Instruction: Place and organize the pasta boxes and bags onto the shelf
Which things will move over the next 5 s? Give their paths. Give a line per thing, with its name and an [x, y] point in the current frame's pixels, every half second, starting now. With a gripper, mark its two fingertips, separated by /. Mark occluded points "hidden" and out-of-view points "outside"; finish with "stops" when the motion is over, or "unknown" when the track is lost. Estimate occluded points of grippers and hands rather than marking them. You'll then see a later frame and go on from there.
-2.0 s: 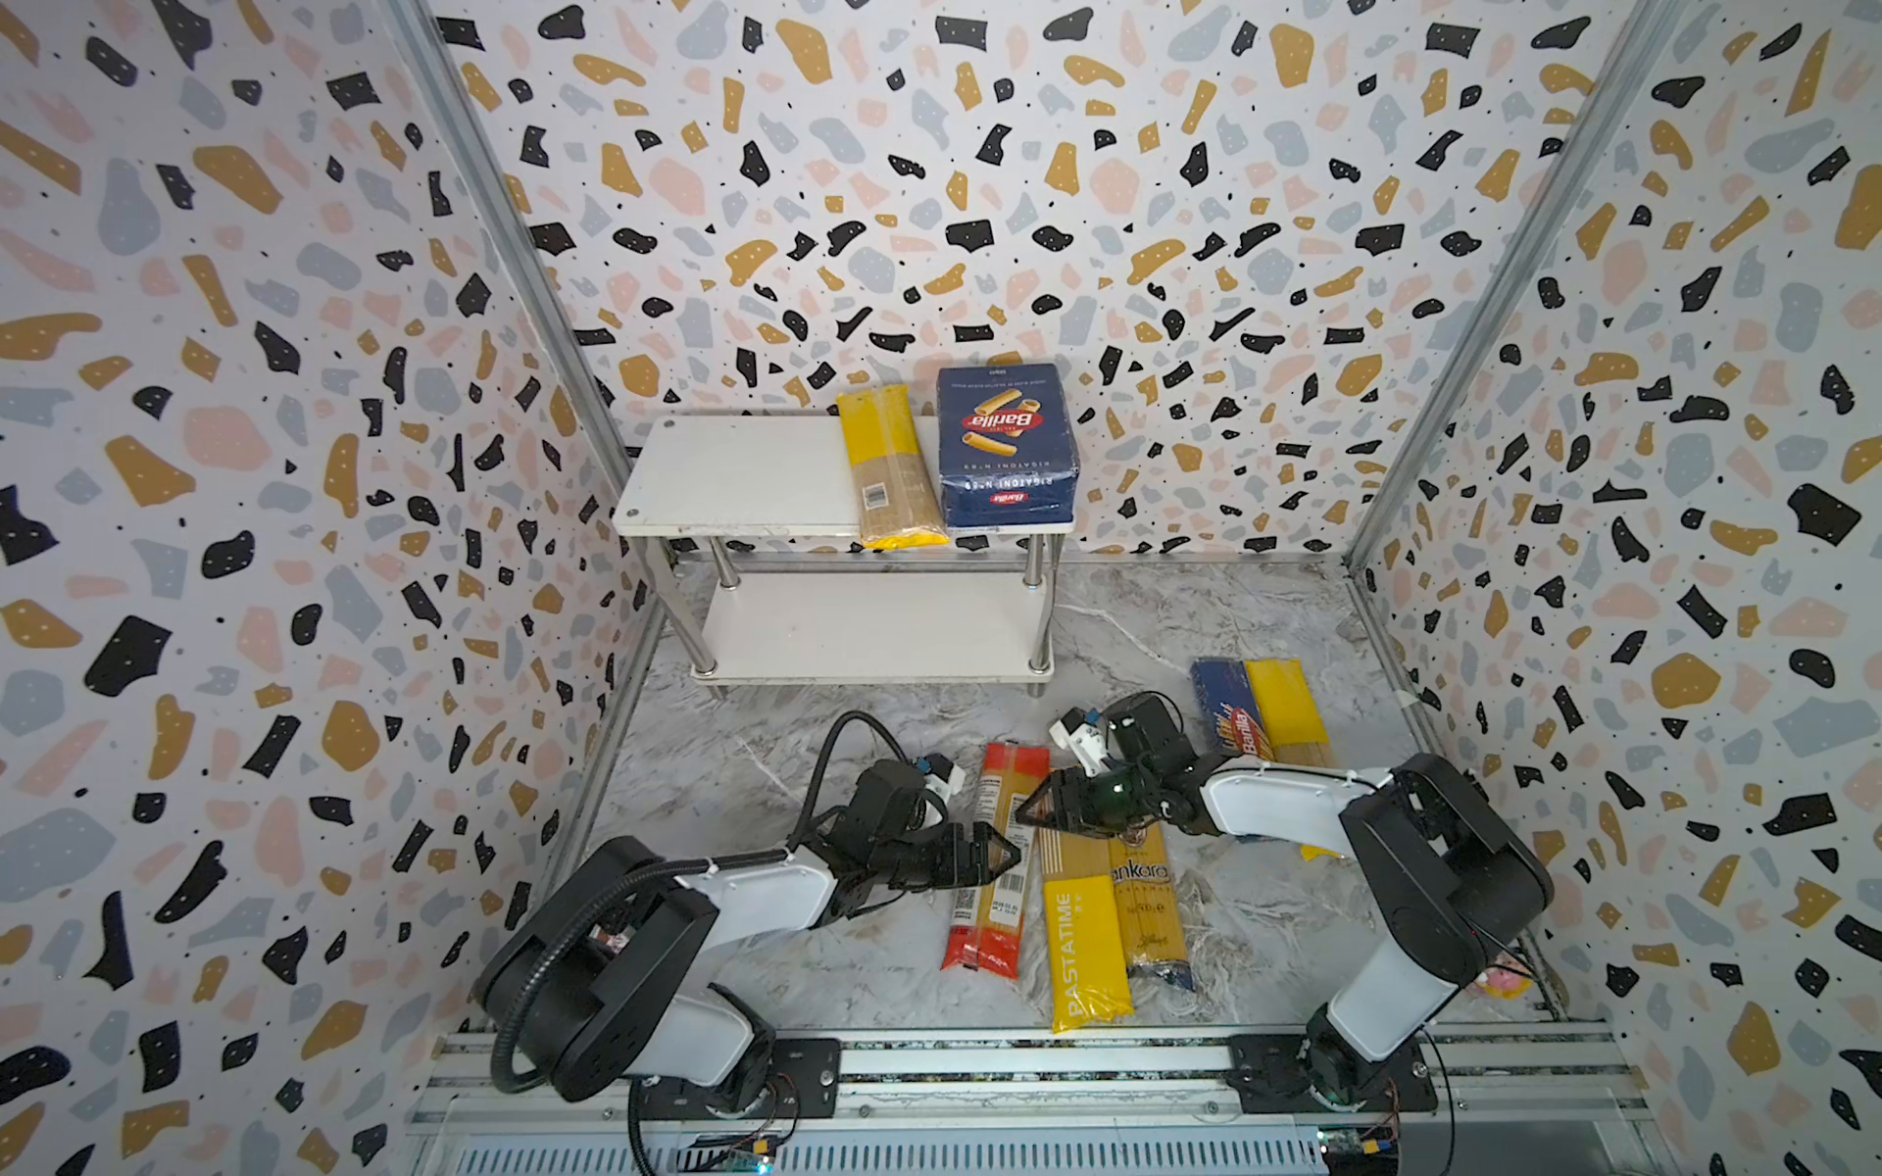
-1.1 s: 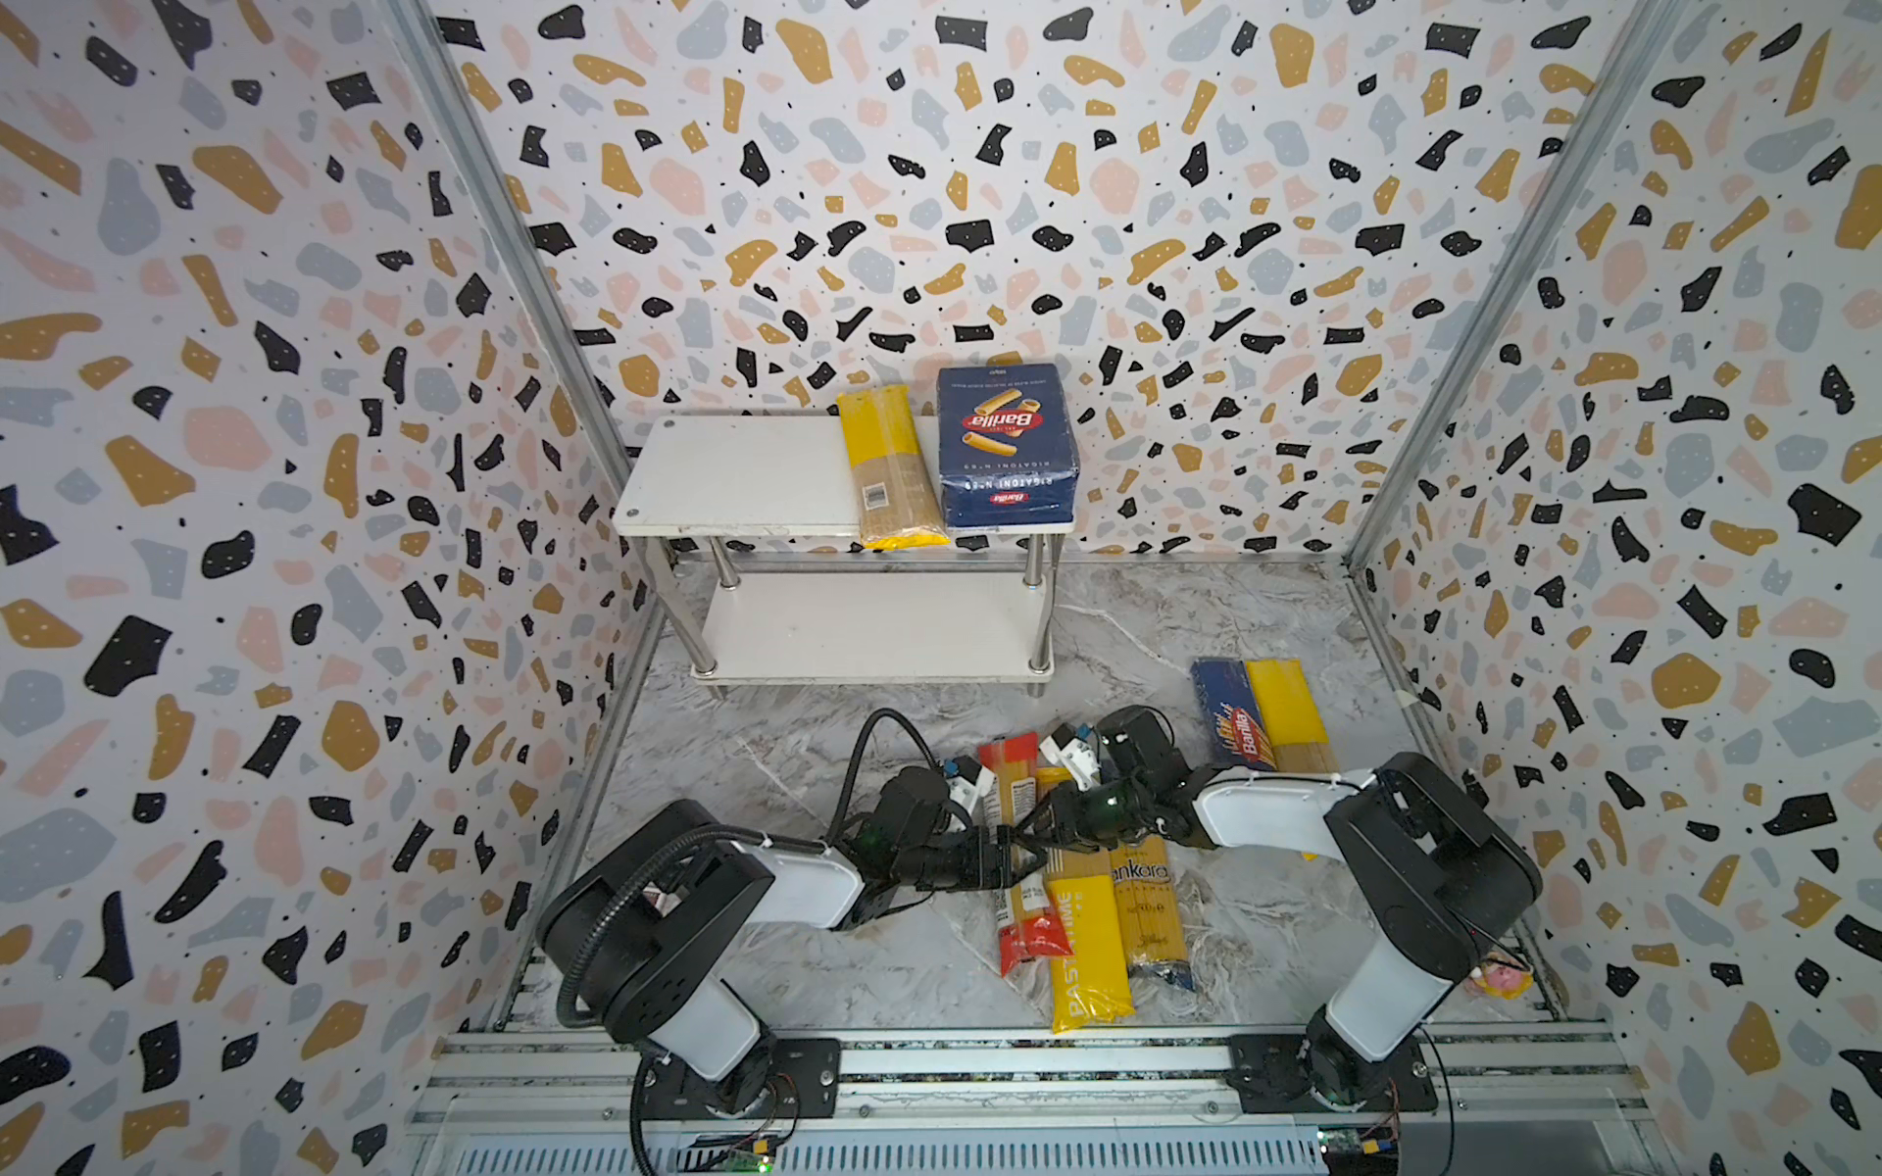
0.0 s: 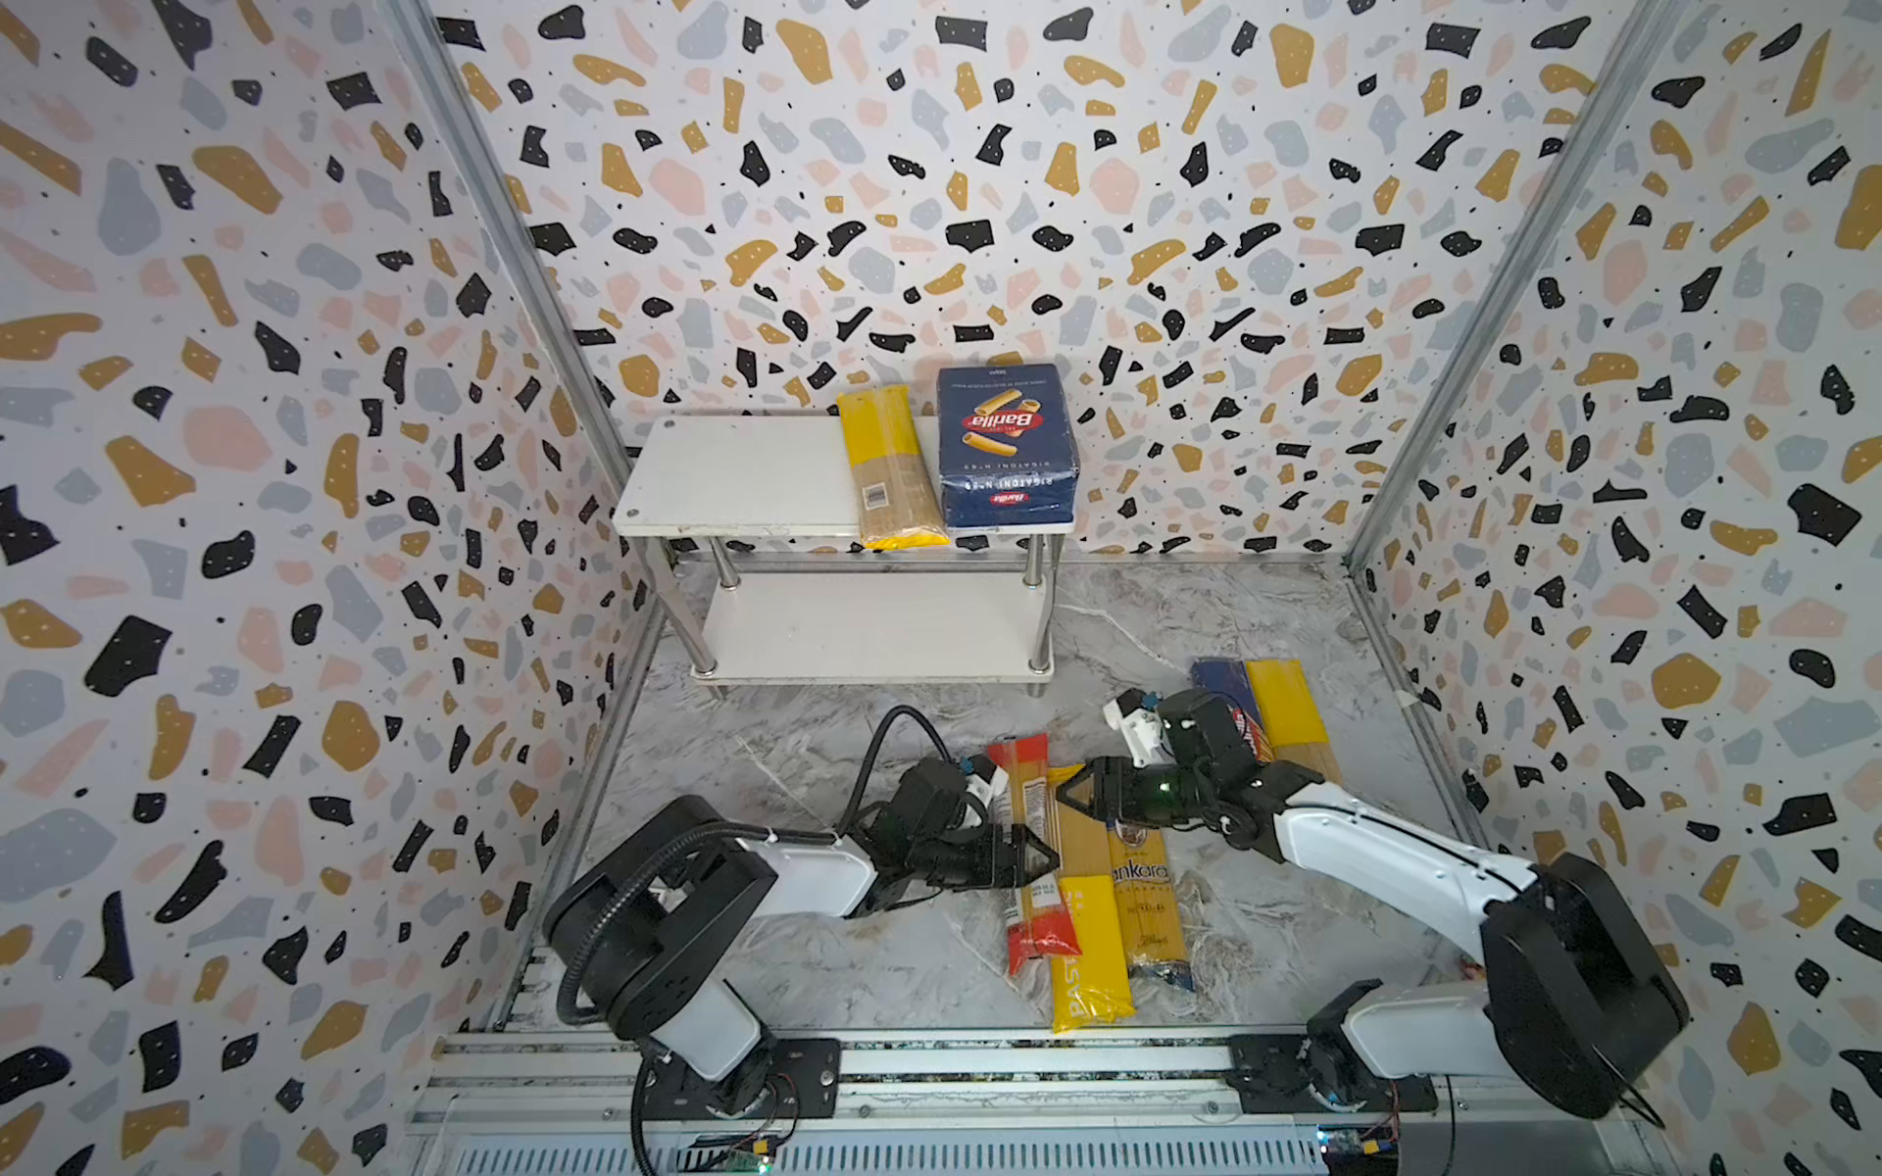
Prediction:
red spaghetti bag: [1029, 853] [1045, 820] [1070, 788] [1050, 820] [1011, 813] [970, 775] [918, 675] [849, 567] [787, 485] [767, 465] [783, 450]
robot's left gripper: [1013, 862]/[1056, 859] [1025, 830]/[1073, 829] [1057, 808]/[1079, 809] [1053, 827]/[1062, 827] [996, 855]/[1007, 856] [966, 808]/[976, 808] [910, 703]/[923, 703] [869, 572]/[884, 571] [803, 499]/[816, 494] [768, 474]/[779, 468] [797, 463]/[806, 457]
robot's right gripper: [1056, 795]/[1088, 802] [1108, 799]/[1143, 806] [1129, 802]/[1163, 811] [1130, 803]/[1163, 811] [1117, 792]/[1165, 799] [1100, 796]/[1147, 796] [1088, 793]/[1136, 790] stops

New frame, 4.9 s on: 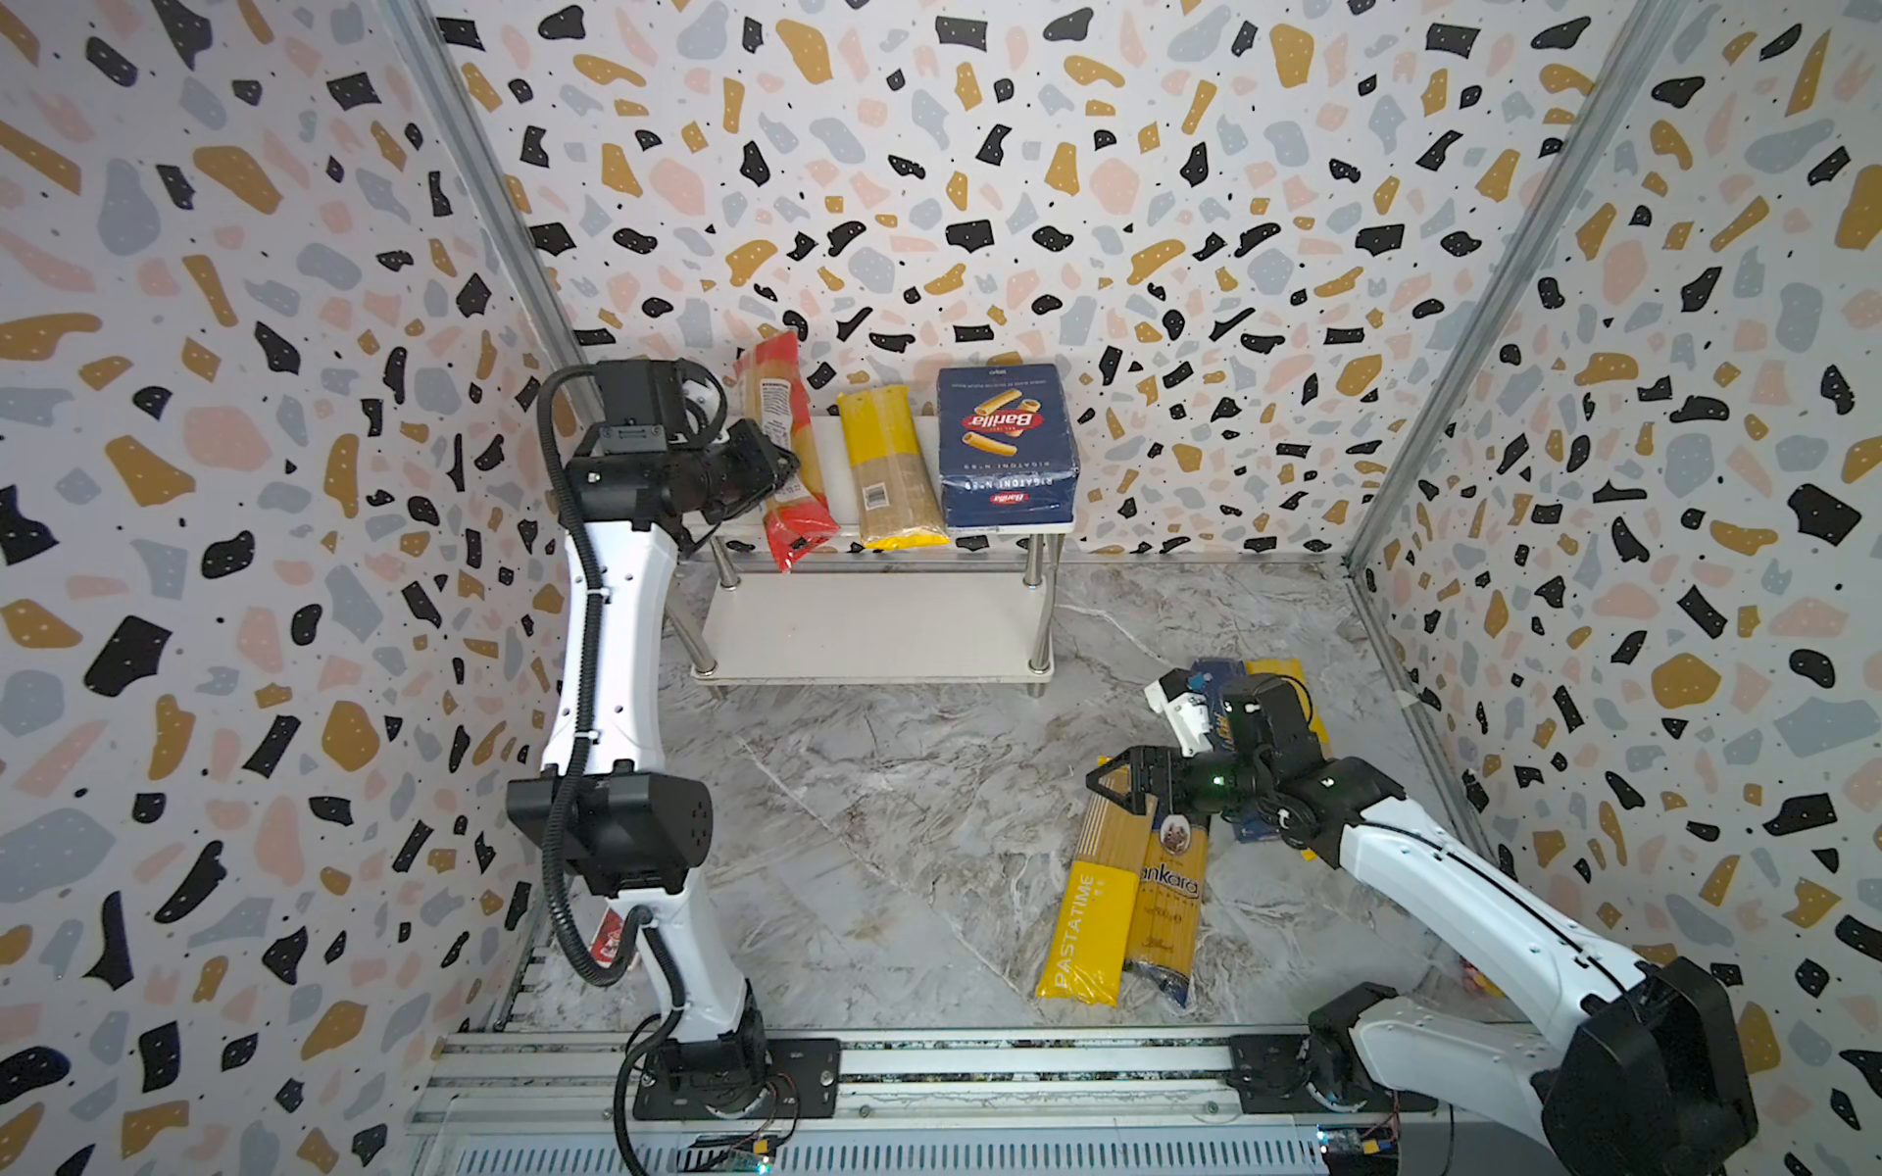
red spaghetti bag: [782, 450] [785, 450] [806, 476] stops
robot's left gripper: [793, 464]/[802, 458] [798, 463]/[807, 457] [785, 469]/[815, 450] [774, 454]/[816, 430] [776, 544]/[834, 522] [789, 651]/[846, 637] [880, 738]/[937, 730] [971, 809]/[1035, 810] [1025, 831]/[1095, 842] [1067, 858]/[1139, 877] [1065, 876]/[1136, 900]
robot's right gripper: [1087, 781]/[1135, 783] [1092, 779]/[1135, 782] [1093, 781]/[1134, 784] [1098, 779]/[1139, 779] [1119, 792]/[1164, 790] [1148, 813]/[1199, 813] [1154, 811]/[1210, 816] [1157, 816]/[1216, 824] [1188, 797]/[1249, 813] stops

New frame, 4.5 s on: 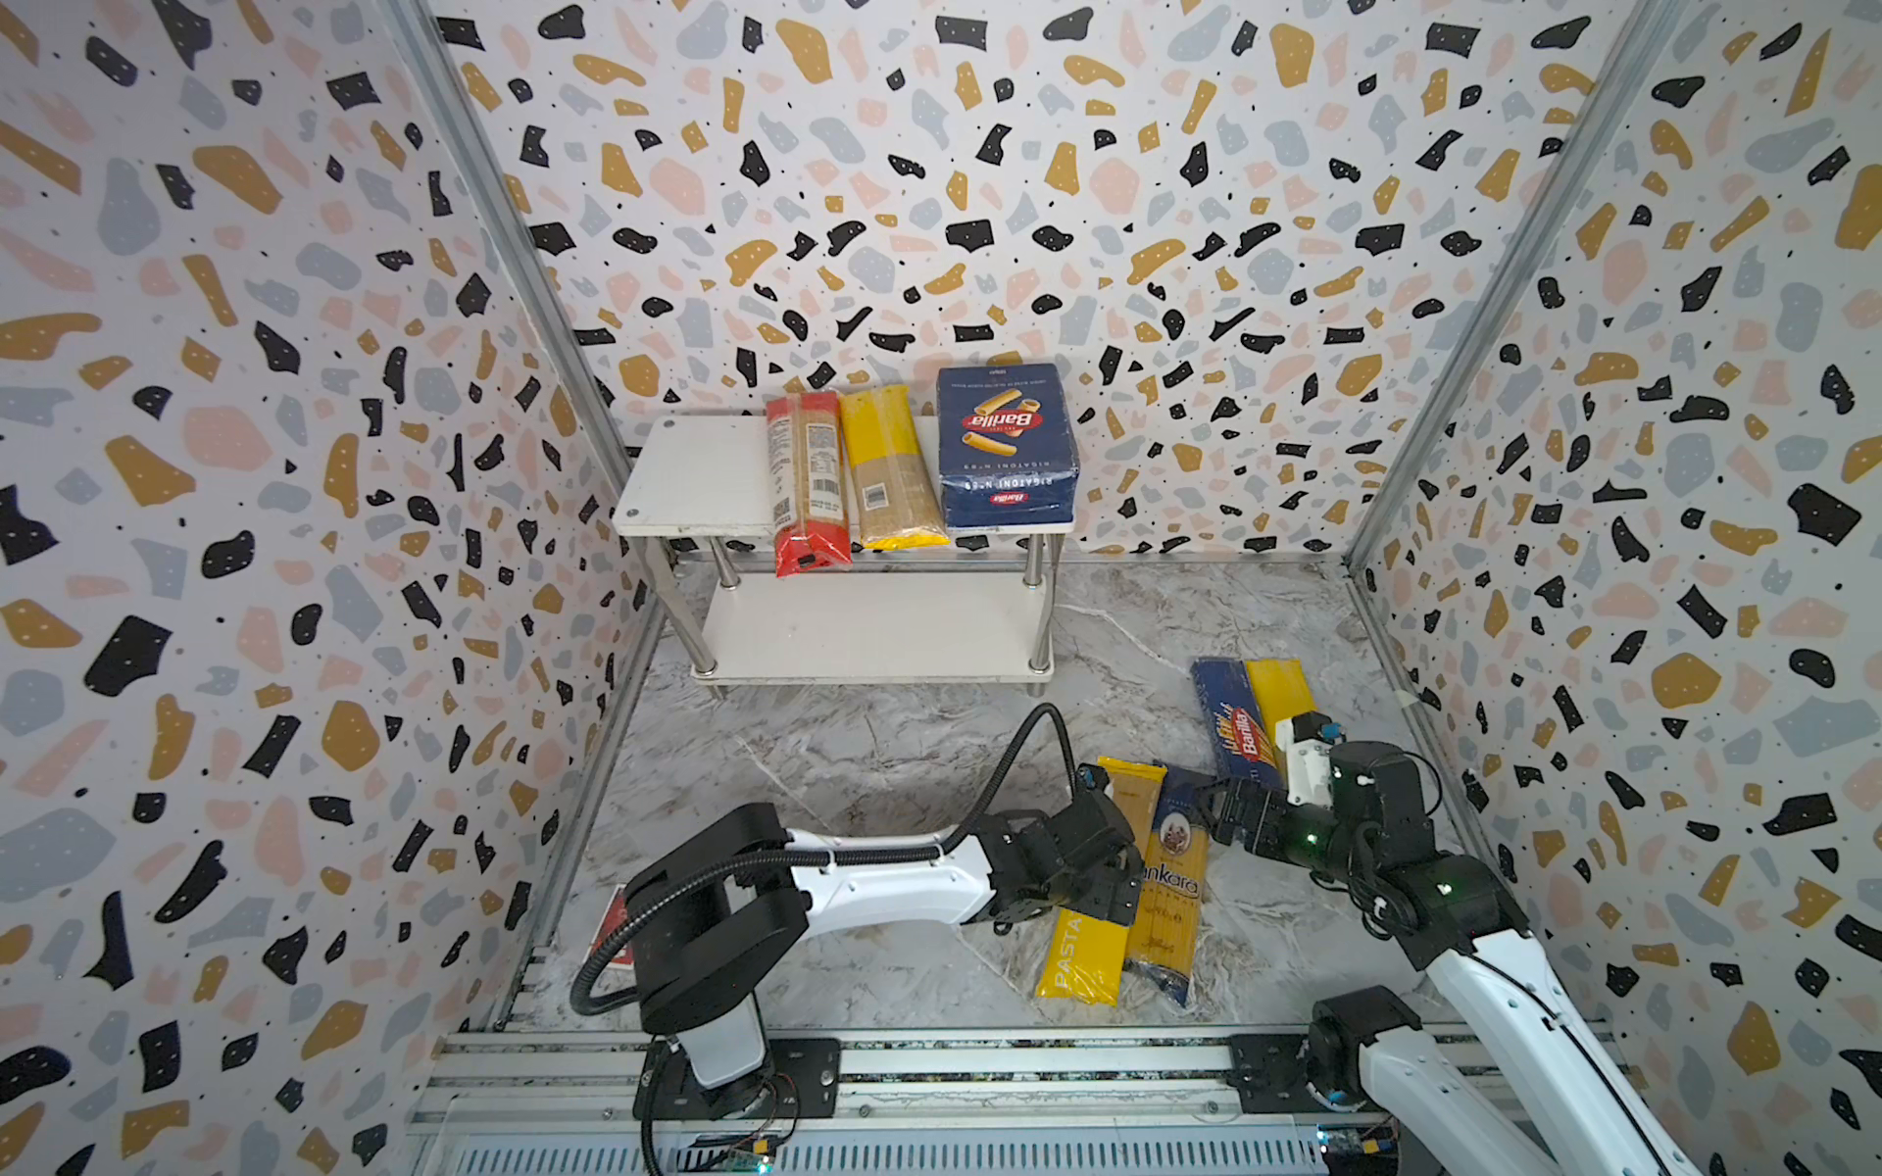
yellow Pastatime spaghetti bag: [1100, 879] [1106, 879] [1112, 879] [1107, 873] [1069, 871] [1019, 824] [950, 709] [834, 571] [749, 487] [744, 475] [703, 449]
robot's left gripper: [1067, 858]/[1139, 878] [1065, 876]/[1136, 900] [1083, 874]/[1151, 898] [1130, 876]/[1138, 879] [1081, 893]/[1092, 898] [1038, 838]/[1050, 842] [980, 752]/[993, 755] [843, 599]/[859, 598] [752, 523]/[770, 519] [770, 496]/[785, 493] [733, 468]/[748, 464]
robot's right gripper: [1193, 794]/[1254, 812] [1198, 791]/[1258, 809] [1200, 791]/[1258, 809] [1200, 791]/[1256, 808] [1198, 790]/[1253, 807] [1189, 783]/[1240, 797] [1179, 769]/[1228, 780] [1167, 766]/[1216, 773] stops

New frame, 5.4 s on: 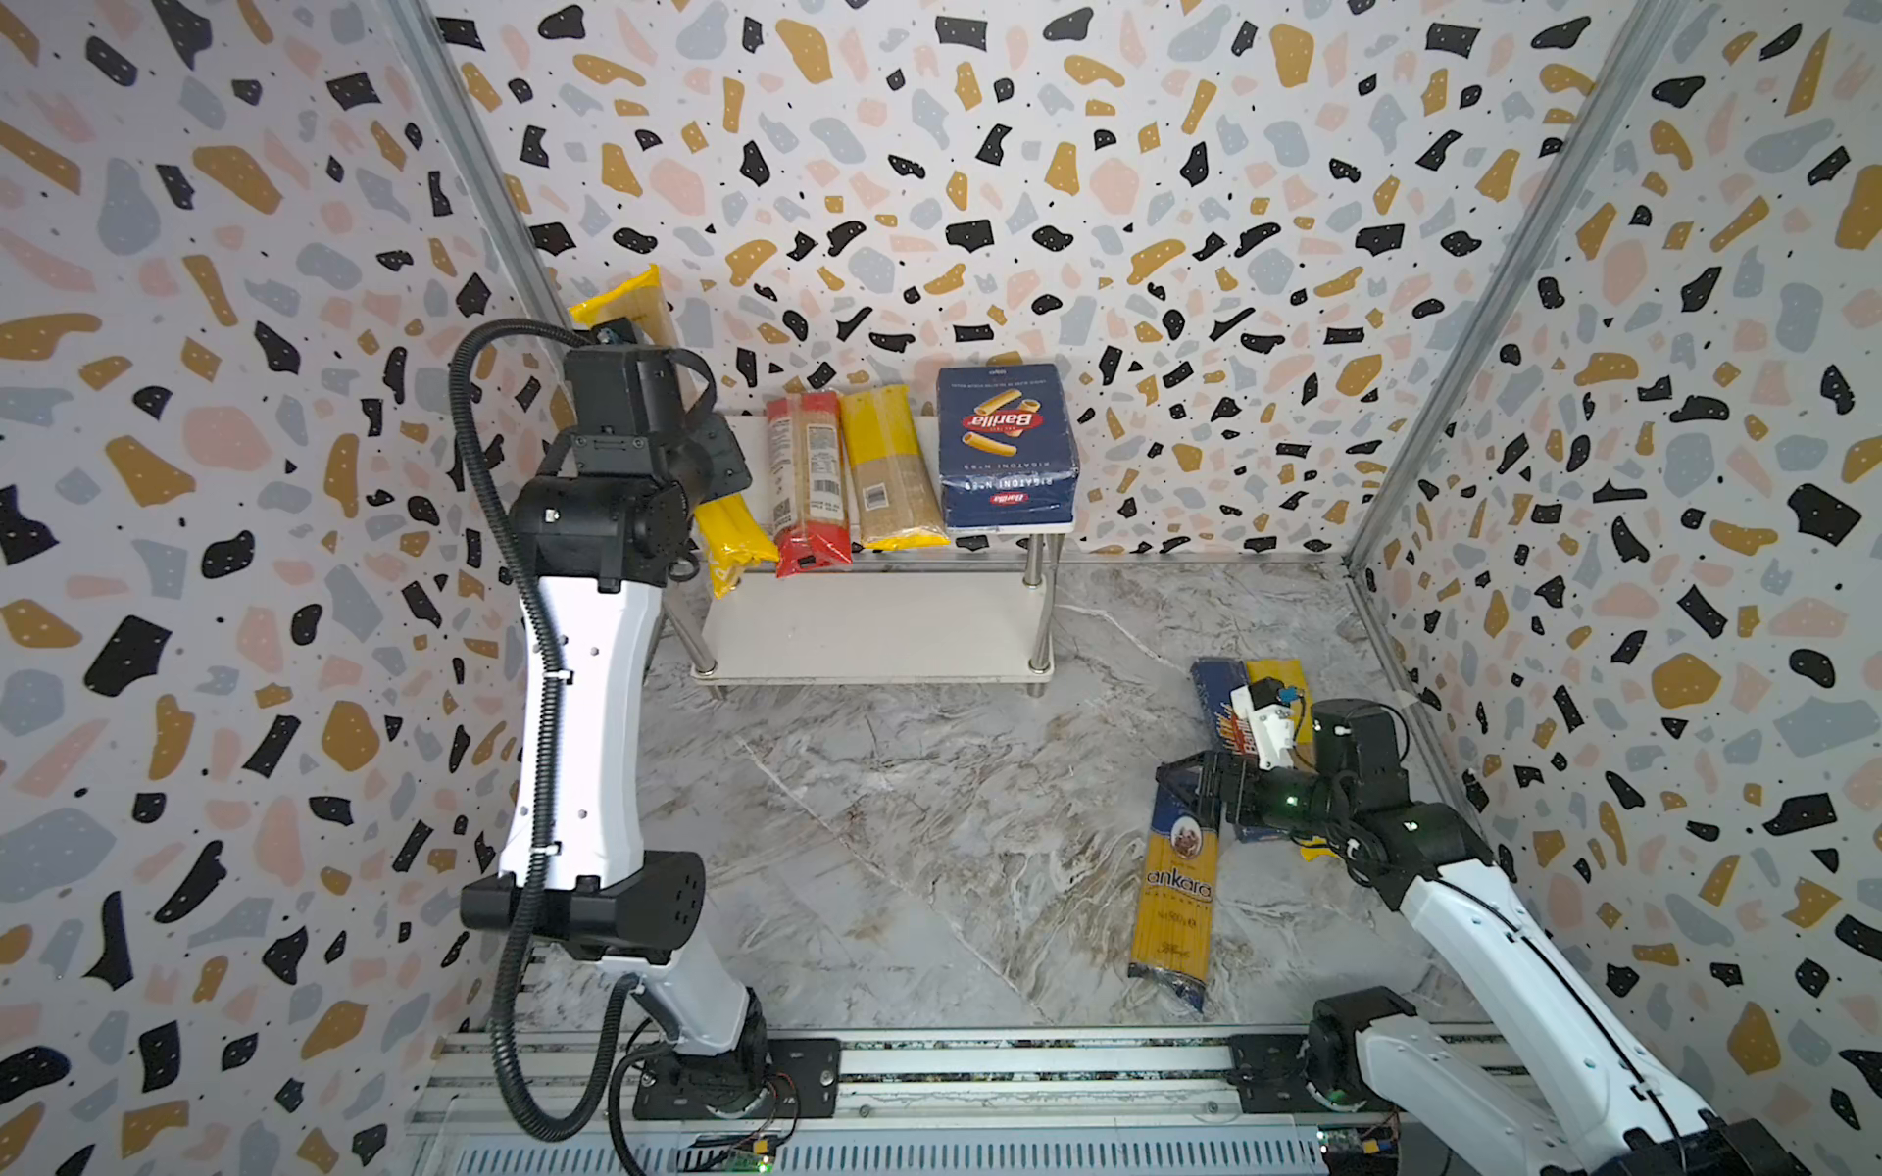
yellow Pastatime spaghetti bag: [676, 432] [682, 440] [685, 430] [685, 429] [690, 434] [707, 452] [726, 473] stops
robot's left gripper: [704, 445]/[718, 441] [704, 449]/[716, 445] [701, 435]/[713, 430] [701, 433]/[712, 429] [703, 437]/[720, 430] [705, 441]/[725, 432] [707, 433]/[730, 423] [697, 456]/[731, 442] [690, 500]/[747, 480] [792, 680]/[872, 675] [900, 758]/[970, 764]
robot's right gripper: [1158, 774]/[1208, 782] [1154, 774]/[1205, 784] [1151, 775]/[1203, 787] [1149, 773]/[1202, 786] [1148, 771]/[1200, 784] [1150, 770]/[1202, 783] [1151, 768]/[1203, 782] [1155, 764]/[1204, 775] [1172, 764]/[1226, 773] [1200, 753]/[1261, 766] [1211, 761]/[1275, 778]

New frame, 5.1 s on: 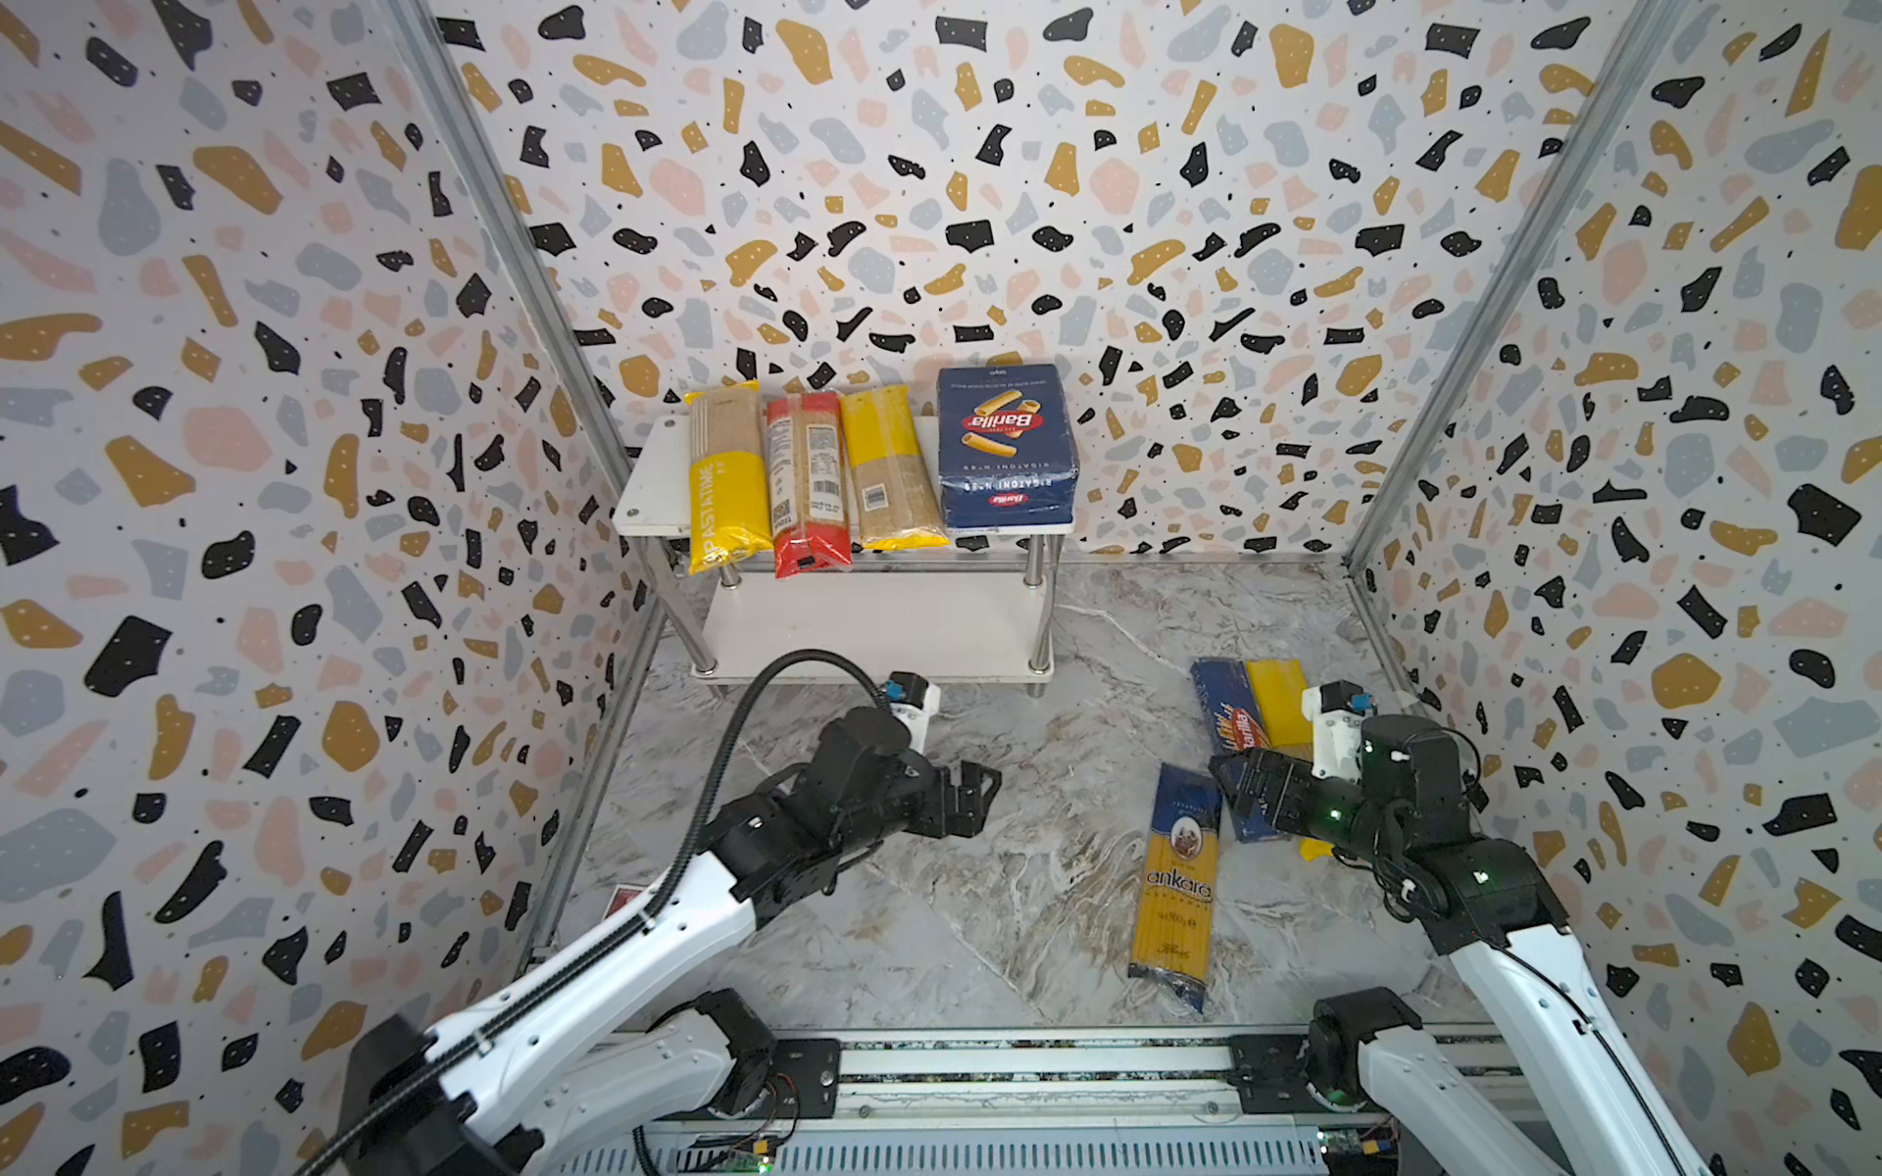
blue and yellow Ankara spaghetti bag: [1179, 885] [1179, 885] [1179, 885] [1179, 885] [1179, 885] [1182, 882] [1154, 891] [1095, 880] [998, 829] [903, 808] [880, 824]
robot's left gripper: [929, 765]/[999, 775] [1042, 818]/[1115, 842] [1107, 869]/[1180, 903] [1140, 872]/[1214, 908] [1150, 885]/[1221, 925] [1171, 890]/[1206, 910] [1153, 895]/[1170, 904] [1080, 884]/[1094, 892] [987, 826]/[1001, 830] [891, 774]/[902, 774] [888, 758]/[888, 758]
robot's right gripper: [1212, 762]/[1277, 780] [1247, 755]/[1316, 782] [1298, 733]/[1367, 775] [1316, 725]/[1380, 771] [1312, 726]/[1373, 770] [1284, 759]/[1340, 799] [1270, 777]/[1323, 817] [1212, 785]/[1262, 812] [1101, 839]/[1152, 847] [1082, 814]/[1135, 821] [1091, 811]/[1146, 817]

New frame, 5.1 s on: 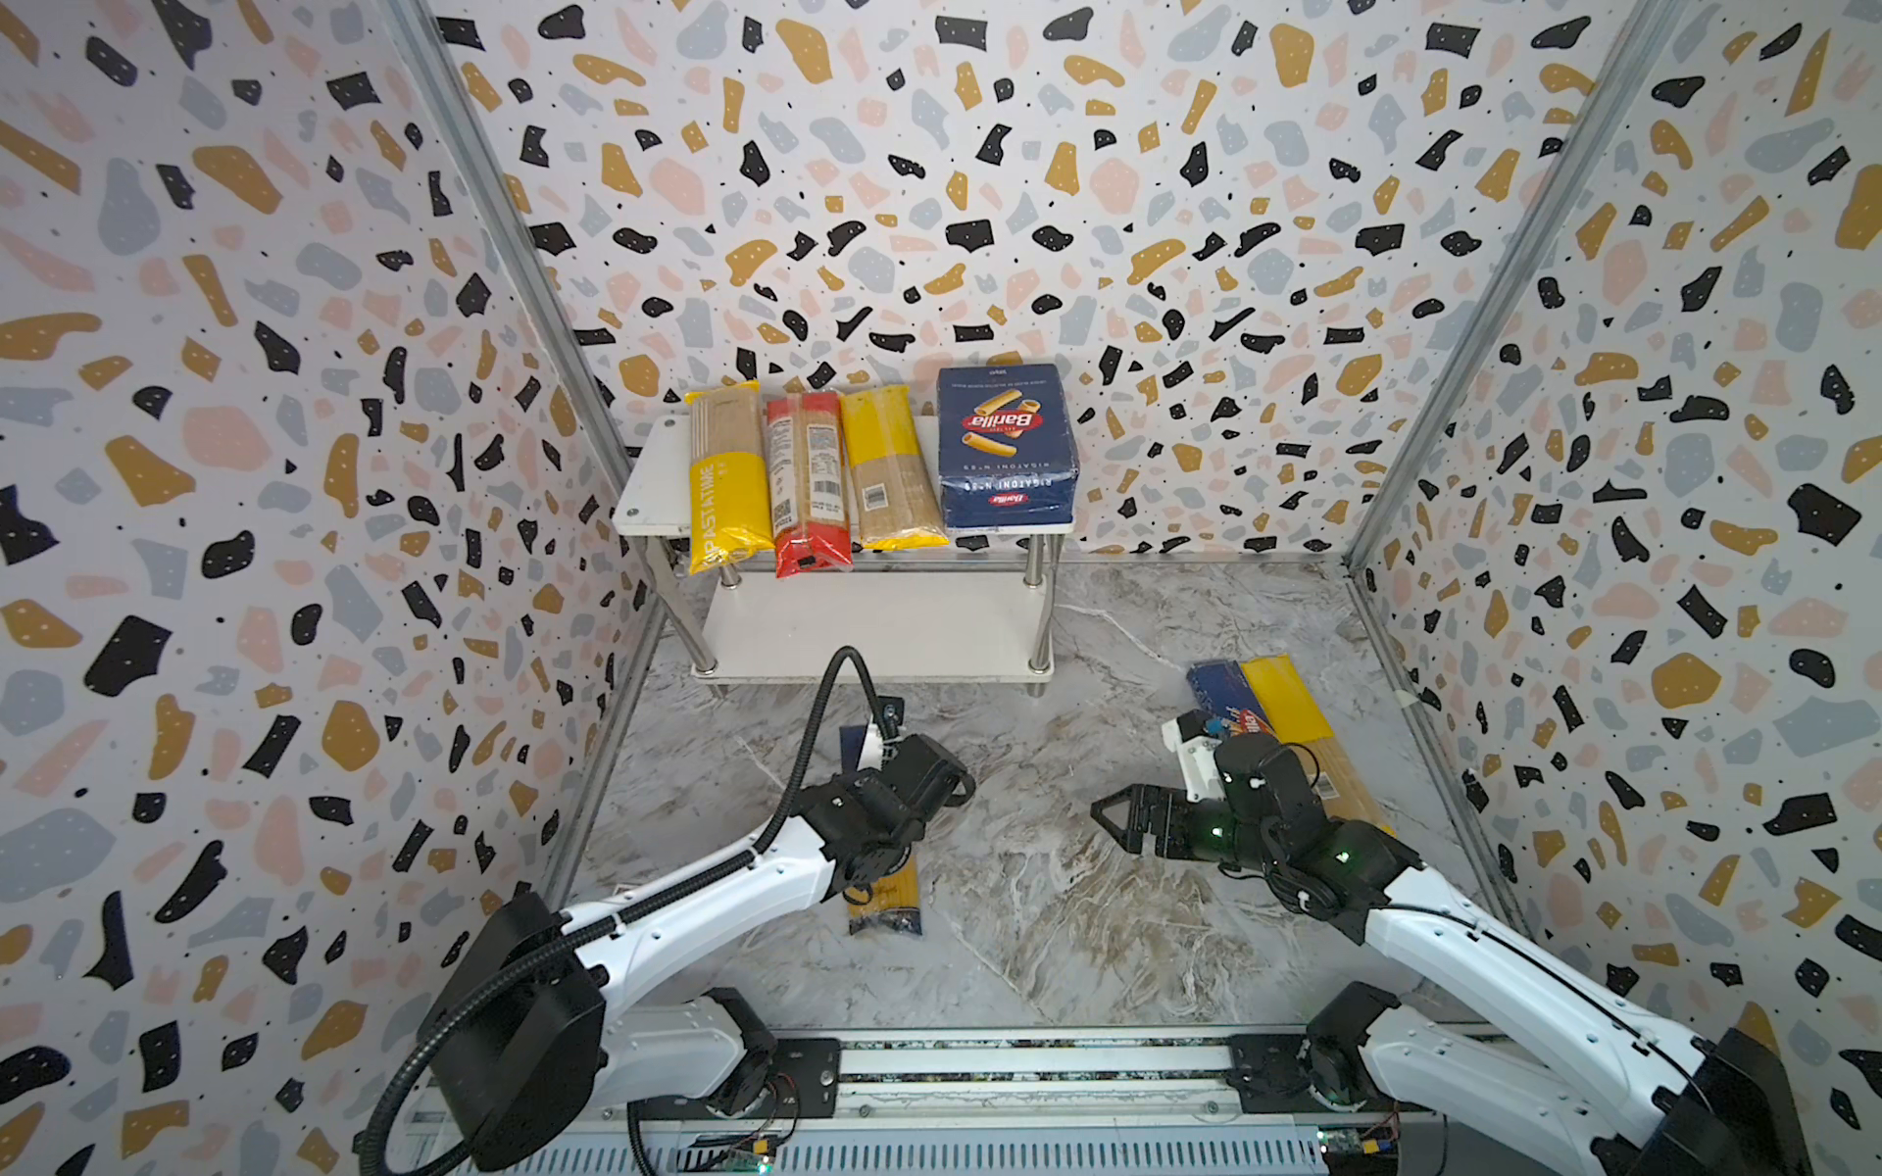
blue and yellow Ankara spaghetti bag: [879, 829] [879, 826] [879, 823] [893, 803] [904, 791] [912, 788] [941, 773] [970, 784] [953, 838] [929, 856] [920, 853]
robot's left gripper: [880, 779]/[880, 779] [852, 821]/[925, 815] [854, 834]/[909, 823] [868, 812]/[915, 801] [877, 796]/[936, 786] [884, 795]/[937, 789] [921, 786]/[961, 783] [966, 782]/[974, 782] [950, 844]/[959, 844] [930, 852]/[939, 852] [926, 841]/[935, 840]
robot's right gripper: [1093, 811]/[1148, 817] [1096, 815]/[1151, 820] [1098, 819]/[1152, 825] [1098, 819]/[1154, 824] [1105, 813]/[1159, 819] [1119, 812]/[1171, 822] [1132, 805]/[1182, 817] stops

